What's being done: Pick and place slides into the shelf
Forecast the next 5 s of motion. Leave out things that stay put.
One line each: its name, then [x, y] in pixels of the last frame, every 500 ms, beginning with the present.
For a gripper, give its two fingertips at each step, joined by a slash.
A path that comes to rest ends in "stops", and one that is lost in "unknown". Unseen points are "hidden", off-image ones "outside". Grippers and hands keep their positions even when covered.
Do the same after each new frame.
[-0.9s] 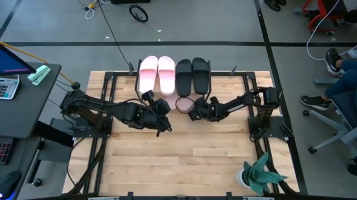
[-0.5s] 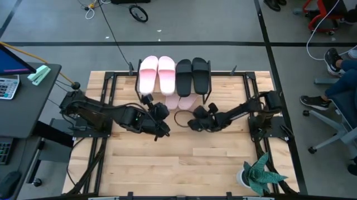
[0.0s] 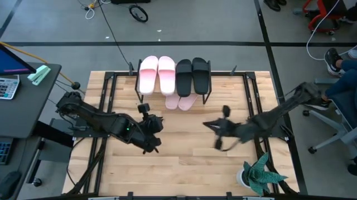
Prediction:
robot's left gripper: [163, 116]/[163, 118] [133, 92]/[134, 93] [119, 87]/[120, 88] [117, 90]/[118, 91] [133, 110]/[134, 111] [137, 107]/[137, 108] [141, 103]/[141, 104] [142, 102]/[142, 103] [142, 103]/[142, 104] stops
robot's right gripper: [201, 124]/[201, 123] [225, 128]/[225, 128] [240, 119]/[240, 118] [241, 122]/[240, 122] [240, 122]/[239, 121] [239, 119]/[239, 119] [238, 116]/[238, 116] [235, 119]/[235, 119] [232, 123]/[231, 123] [229, 127]/[228, 126] [228, 127]/[228, 127]

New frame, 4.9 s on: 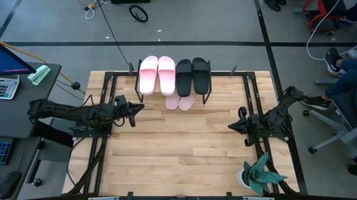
robot's left gripper: [144, 105]/[145, 106] [144, 105]/[144, 106] [141, 104]/[141, 105] [141, 116]/[142, 116] stops

